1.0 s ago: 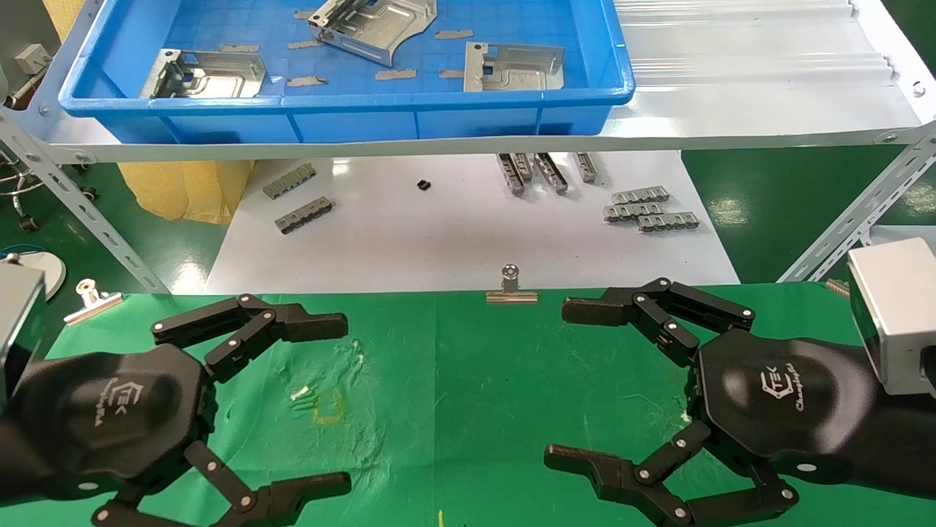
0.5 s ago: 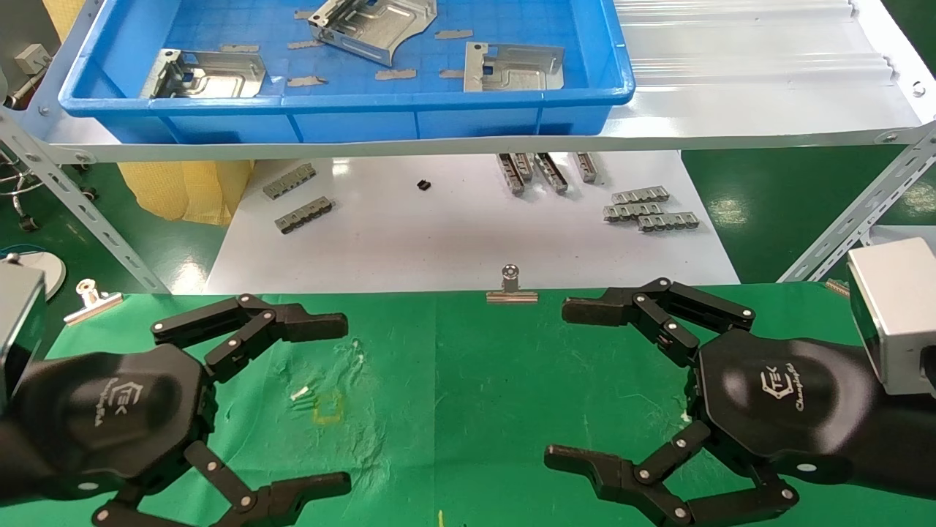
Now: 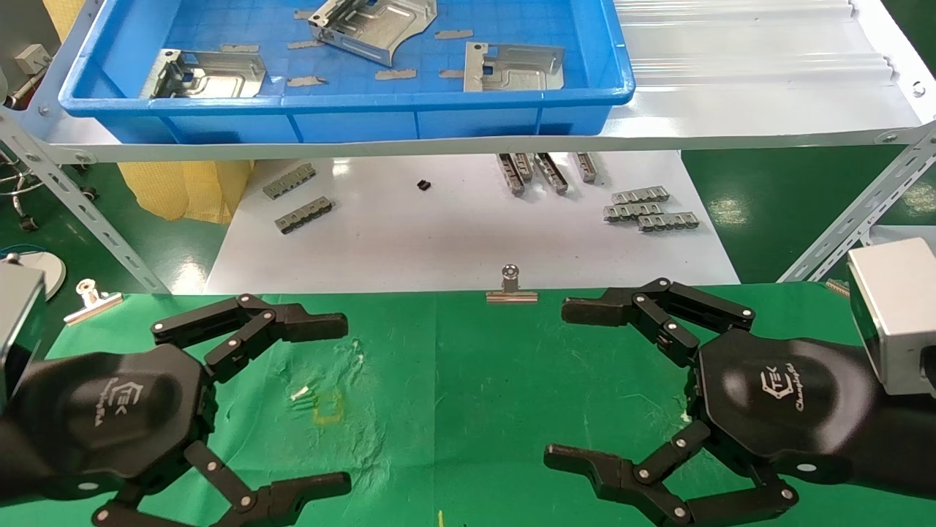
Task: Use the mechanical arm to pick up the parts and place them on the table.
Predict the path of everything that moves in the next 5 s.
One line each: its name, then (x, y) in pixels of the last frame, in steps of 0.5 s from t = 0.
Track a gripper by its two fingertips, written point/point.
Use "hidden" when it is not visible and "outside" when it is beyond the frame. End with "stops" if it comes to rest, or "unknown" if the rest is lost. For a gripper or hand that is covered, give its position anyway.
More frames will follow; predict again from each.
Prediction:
stamped metal plate: (374, 21) (374, 21) (374, 21) (374, 21) (374, 21) (374, 21) (374, 21) (374, 21) (379, 21) (377, 0) (373, 23)
left gripper: (347, 325)/(350, 482) (347, 325)/(350, 482) (347, 325)/(350, 482) (351, 271)/(354, 402) (363, 135)/(366, 202) (374, 0)/(377, 3) (367, 0)/(372, 14) (369, 0)/(371, 18) (366, 0)/(364, 10) (363, 0)/(361, 0) (365, 11)/(366, 13)
right gripper: (563, 310)/(546, 455) (551, 319)/(534, 439) (536, 342)/(526, 405) (529, 359)/(525, 384) (529, 362)/(527, 380) (528, 366)/(528, 376) (529, 361)/(527, 380) (534, 344)/(524, 401) (550, 322)/(534, 435) (561, 310)/(543, 453) (563, 310)/(546, 455)

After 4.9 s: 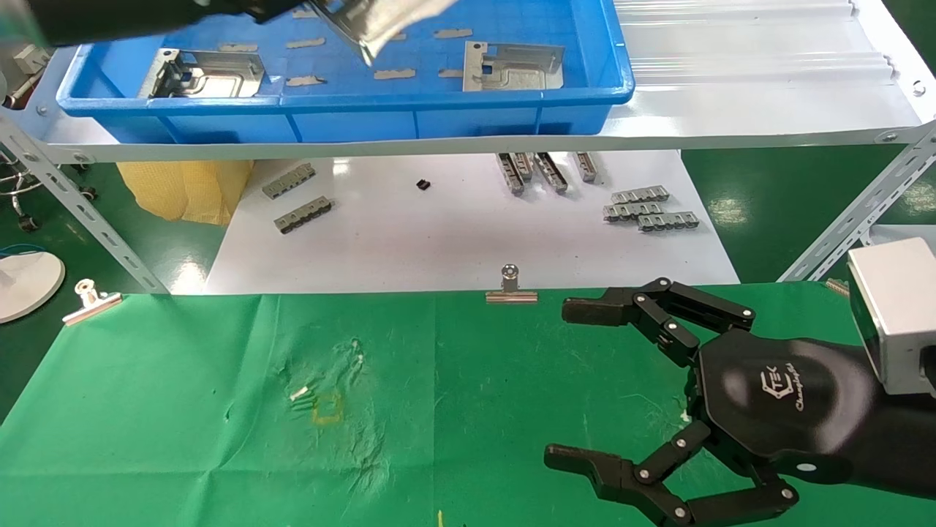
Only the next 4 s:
stamped metal plate: (377, 1) (354, 110) (326, 311) (324, 398) (326, 411) stops
left gripper: (366, 0)/(366, 0) (362, 57)/(367, 65) (330, 243)/(335, 259) (331, 340)/(331, 360) (335, 357)/(333, 377) (334, 337)/(333, 374) (315, 308)/(326, 371) (310, 301)/(325, 379) (329, 283)/(348, 372)

